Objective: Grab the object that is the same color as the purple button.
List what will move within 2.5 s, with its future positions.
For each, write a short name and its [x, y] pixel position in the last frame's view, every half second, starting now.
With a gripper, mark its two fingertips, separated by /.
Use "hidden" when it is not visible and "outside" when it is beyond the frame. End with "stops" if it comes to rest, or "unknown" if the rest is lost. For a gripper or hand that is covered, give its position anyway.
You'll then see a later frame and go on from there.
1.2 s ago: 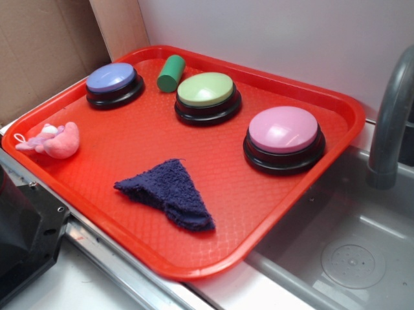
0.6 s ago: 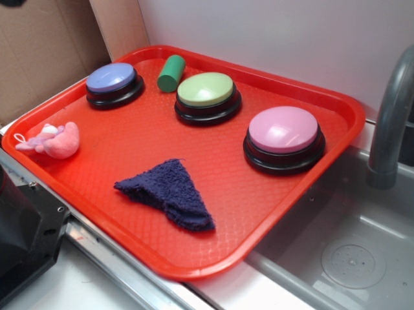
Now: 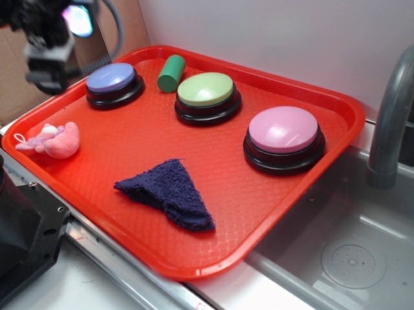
dark purple cloth: [169, 194] [169, 194] [169, 194] [161, 191] [148, 187] [105, 107]
robot's right gripper: [92, 43]/[71, 88] [149, 119]/[103, 157] [185, 175]/[137, 208] [198, 192]/[155, 225] [166, 183]/[145, 206] [97, 88]/[93, 110]

